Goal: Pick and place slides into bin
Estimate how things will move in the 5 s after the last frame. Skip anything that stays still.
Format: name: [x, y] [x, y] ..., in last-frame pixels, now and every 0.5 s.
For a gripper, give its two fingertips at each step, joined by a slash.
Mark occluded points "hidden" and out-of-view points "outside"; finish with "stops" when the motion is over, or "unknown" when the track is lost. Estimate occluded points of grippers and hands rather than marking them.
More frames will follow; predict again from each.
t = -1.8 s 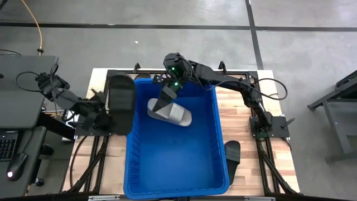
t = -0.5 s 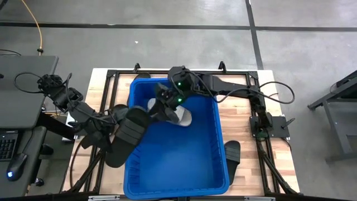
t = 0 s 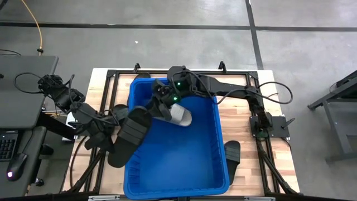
black slide sandal: [130, 137] [131, 137] [146, 118] [159, 113] [169, 126] [173, 134] [168, 137] stops
robot's left gripper: [114, 151]/[114, 152] [119, 148]/[118, 150] [125, 119]/[126, 124] [114, 90]/[114, 94] [111, 86]/[110, 91] [111, 86]/[110, 91] [111, 86]/[110, 92] [111, 86]/[110, 92] [111, 86]/[110, 92] [111, 86]/[110, 92] [111, 91]/[110, 98]
robot's right gripper: [143, 117]/[142, 112] [143, 118]/[143, 117] [168, 104]/[168, 104] [176, 105]/[176, 105] [179, 123]/[180, 124] [180, 126]/[181, 126] [178, 131]/[179, 131] [182, 134]/[182, 134] [183, 134]/[184, 134] [182, 136]/[189, 136] [180, 141]/[189, 139]

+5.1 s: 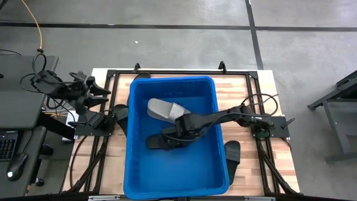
robot's left gripper: [111, 93]/[110, 100] [117, 106]/[115, 115] [117, 109]/[118, 119] [113, 130]/[112, 140] [110, 116]/[110, 123] [108, 88]/[107, 88] [114, 88]/[112, 88] [114, 111]/[110, 115] [116, 110]/[112, 115] [114, 117]/[110, 121] [114, 125]/[114, 134]
robot's right gripper: [180, 141]/[189, 138] [181, 129]/[190, 125] [187, 119]/[195, 112] [200, 117]/[207, 109] [190, 123]/[196, 115] [200, 111]/[207, 104] [202, 109]/[209, 102] [202, 117]/[208, 109] [197, 123]/[197, 115] [224, 112]/[220, 107] [217, 116]/[216, 112]

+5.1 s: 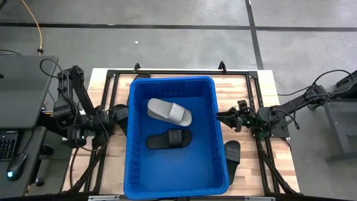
blue plastic bin: [175, 136] [175, 136] [177, 135] [180, 133] stops
robot's left gripper: [114, 125]/[114, 133] [117, 127]/[120, 134] [128, 130]/[133, 138] [117, 129]/[121, 136] [123, 127]/[127, 135] [127, 123]/[130, 130] [126, 119]/[130, 128] [124, 120]/[129, 129] [126, 120]/[130, 129] [125, 123]/[127, 132] [123, 128]/[126, 136]
robot's right gripper: [216, 117]/[215, 114] [216, 118]/[215, 115] [216, 122]/[214, 119] [216, 125]/[214, 121] [215, 124]/[214, 120] [215, 123]/[214, 120] [214, 120]/[214, 119] [214, 117]/[215, 117] stops

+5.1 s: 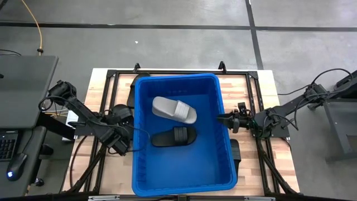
black slide sandal: [127, 125] [127, 125] [127, 125] [127, 125] [127, 125] [127, 125] [128, 125] [130, 128] [134, 138] [134, 147] [134, 147]
robot's left gripper: [123, 128]/[126, 135] [122, 123]/[128, 132] [123, 122]/[128, 128] [129, 127]/[129, 127] [127, 122]/[128, 124] [123, 116]/[131, 122] [125, 120]/[132, 126] [132, 135]/[134, 137] [128, 153]/[128, 153] [136, 167]/[136, 167] [129, 173]/[130, 174]
robot's right gripper: [215, 119]/[216, 116] [215, 117]/[216, 114] [216, 113]/[217, 111] [216, 112]/[218, 110] [216, 111]/[218, 110] stops

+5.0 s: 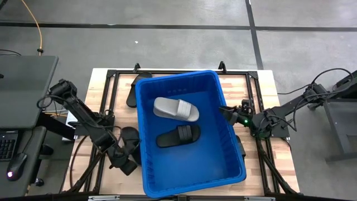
black slide sandal: [134, 147] [134, 147] [134, 147] [135, 151] [135, 153] [132, 150] [127, 145] [119, 142] [112, 140] [119, 144] [129, 150]
robot's left gripper: [129, 171]/[129, 172] [124, 138]/[129, 141] [125, 130]/[131, 133] [126, 135]/[131, 139] [127, 143]/[130, 145] [130, 143]/[130, 143] [121, 139]/[121, 139] [114, 134]/[114, 134] [103, 129]/[103, 129] [108, 134]/[108, 134] [126, 141]/[126, 141]
robot's right gripper: [216, 109]/[219, 107] [216, 109]/[219, 107] [215, 110]/[218, 108] [215, 110]/[218, 108] [215, 110]/[218, 108] [215, 110]/[218, 108] [215, 110]/[218, 108] [215, 109]/[216, 109] [215, 116]/[213, 118] [218, 120]/[216, 122] [196, 124]/[198, 123]

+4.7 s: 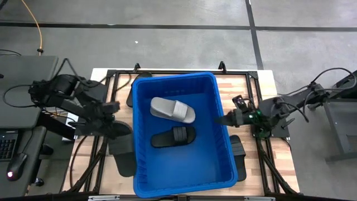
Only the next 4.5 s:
black slide sandal: [123, 149] [133, 152] [142, 155] [146, 159] [155, 160] [157, 159] [157, 158] [168, 146] [176, 116] [176, 106]
robot's left gripper: [114, 138]/[114, 138] [128, 143]/[128, 143] [135, 146]/[135, 146] [137, 149]/[137, 149] [147, 150]/[147, 150] [151, 143]/[151, 143] [153, 143]/[153, 143] [151, 133]/[150, 136] [150, 112]/[151, 119] [150, 111]/[152, 118]
robot's right gripper: [213, 120]/[212, 121] [188, 131]/[190, 129] [168, 137]/[170, 133] [159, 134]/[162, 131] [157, 135]/[159, 131] [160, 139]/[162, 136] [161, 139]/[161, 139] [173, 130]/[173, 130] [189, 107]/[189, 107] [192, 101]/[192, 101]

